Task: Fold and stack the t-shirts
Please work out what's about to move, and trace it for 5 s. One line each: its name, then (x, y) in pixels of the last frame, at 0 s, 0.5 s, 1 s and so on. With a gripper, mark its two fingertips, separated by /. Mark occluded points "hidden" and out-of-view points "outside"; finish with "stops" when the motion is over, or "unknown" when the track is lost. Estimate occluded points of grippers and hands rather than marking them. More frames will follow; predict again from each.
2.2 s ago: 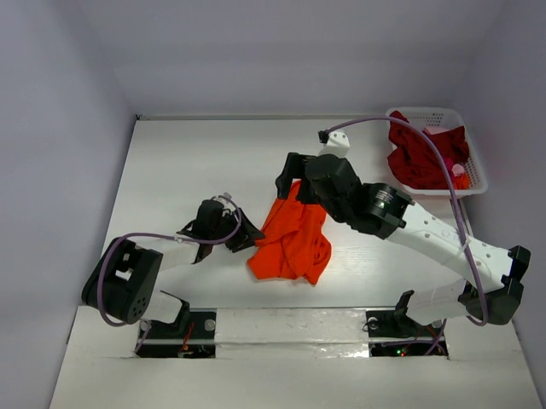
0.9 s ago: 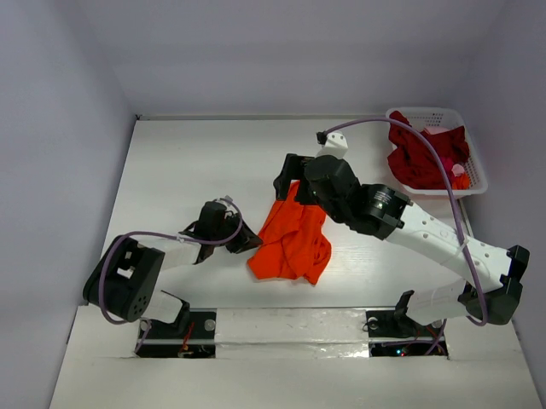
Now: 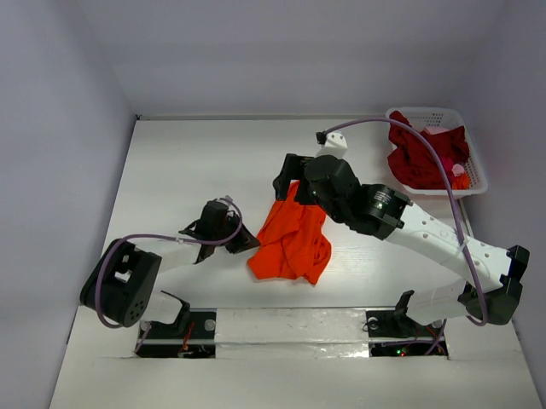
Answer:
orange t-shirt: (293, 239) (293, 235) (291, 225) (283, 211) (268, 196) (264, 189) (265, 186) (251, 176) (253, 166) stops
robot's left gripper: (258, 243)/(259, 242) (265, 203)/(266, 203) (273, 146)/(273, 146) (263, 90)/(263, 90) (249, 71)/(250, 71) (249, 79)/(250, 79) (245, 72)/(245, 72) (236, 37)/(236, 37) stops
robot's right gripper: (275, 179)/(306, 180) (276, 197)/(306, 197) (275, 201)/(304, 201) (271, 208)/(298, 207) (269, 213)/(295, 211) (274, 196)/(303, 196) (313, 129)/(344, 138) (294, 177)/(321, 179) (287, 224)/(312, 221) (258, 258)/(285, 248) (252, 254)/(279, 246)

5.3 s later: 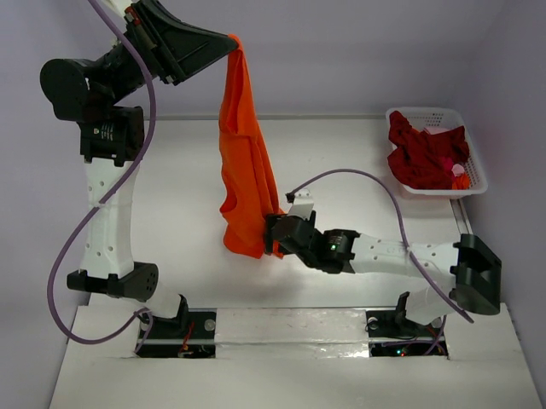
robot's right gripper: (264, 236)/(290, 232) (262, 229)/(288, 226) (262, 214)/(290, 212) (260, 203)/(289, 202) (249, 207)/(278, 204) (244, 220)/(270, 217) (247, 223)/(268, 222) (251, 234)/(271, 233) (254, 238)/(272, 238) stops

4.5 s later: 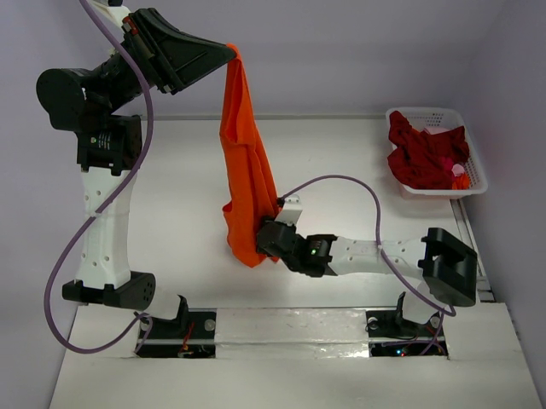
orange t-shirt: (248, 171) (249, 172) (249, 172) (249, 172) (248, 172) (250, 174) (255, 182) (265, 198) (264, 199) (258, 208) (256, 229)
robot's left gripper: (231, 46)/(230, 46) (231, 46)/(230, 46) (231, 46)/(230, 46) (230, 44)/(230, 44) (229, 43)/(229, 43) (229, 43)/(229, 43) (223, 57)/(223, 57) (201, 83)/(201, 83) (162, 88)/(163, 87) (125, 124)/(126, 124) (101, 170)/(102, 170)
robot's right gripper: (257, 236)/(270, 235) (258, 236)/(271, 236) (257, 239)/(270, 239) (255, 243)/(269, 243) (254, 252)/(265, 252) (260, 252)/(261, 252) (284, 232)/(284, 232) (323, 209)/(324, 209) (372, 208)/(372, 208) (399, 197)/(399, 197) (419, 202)/(419, 202)

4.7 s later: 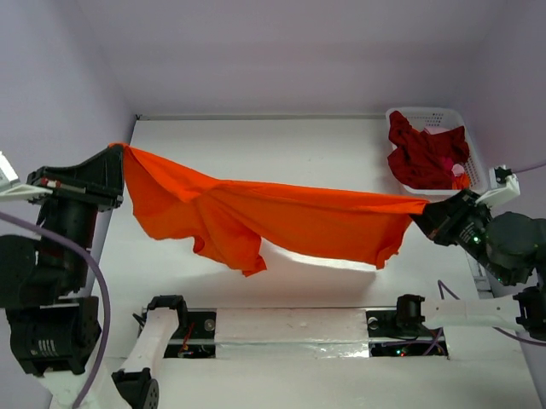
orange t-shirt: (256, 214) (256, 239) (255, 246) (245, 258) (240, 278) (260, 278) (257, 263) (259, 250) (264, 238) (265, 233) (265, 228)
robot's left gripper: (118, 139)/(119, 139) (108, 181)/(109, 181) (107, 190)/(107, 190) (70, 225)/(71, 225) (50, 251)/(51, 252) (70, 272)/(70, 273) (107, 198)/(107, 198) (164, 148)/(164, 148) (173, 137)/(174, 137) (181, 131)/(182, 131) (190, 126)/(190, 126)
robot's right gripper: (406, 203)/(406, 203) (421, 204)/(421, 204) (404, 205)/(404, 205) (410, 208)/(410, 208) (431, 201)/(431, 201) (431, 213)/(431, 213) (406, 215)/(406, 215) (356, 234)/(356, 234) (361, 201)/(361, 201) (356, 176)/(356, 176) (346, 170)/(346, 170)

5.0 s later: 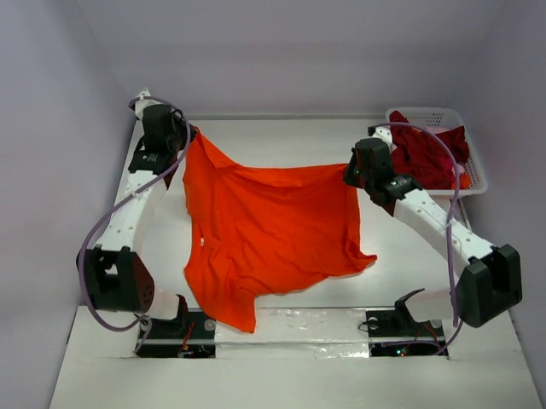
robot's left gripper: (190, 126)/(190, 126) (197, 123)/(197, 122) (198, 120)/(198, 120) (201, 129)/(201, 128) (204, 132)/(205, 131) (205, 132)/(206, 131) (207, 132)/(207, 132) stops
robot's right gripper: (346, 170)/(346, 170) (336, 161)/(336, 161) (330, 162)/(330, 162) (324, 164)/(324, 164) (328, 162)/(337, 166) (326, 163)/(345, 171) (334, 148)/(348, 153) (334, 153)/(347, 158) (334, 155)/(348, 156) (325, 157)/(338, 157) (323, 157)/(336, 156)

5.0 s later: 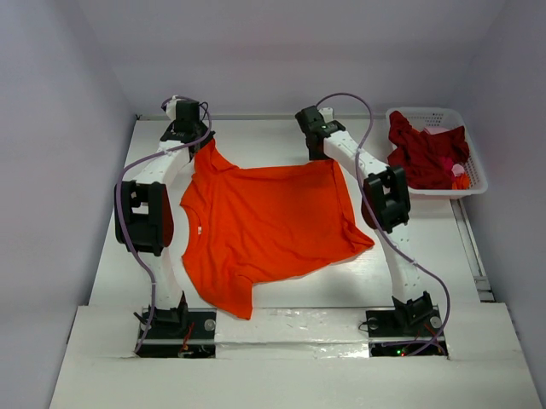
robot's right gripper: (323, 157)/(336, 156) (324, 161)/(337, 160) (321, 162)/(333, 162) (313, 156)/(324, 160) (310, 160)/(320, 165) (316, 159)/(324, 166) (327, 158)/(334, 165) (329, 158)/(336, 165) (326, 158)/(332, 165) (325, 158)/(331, 165) (323, 163)/(329, 170)

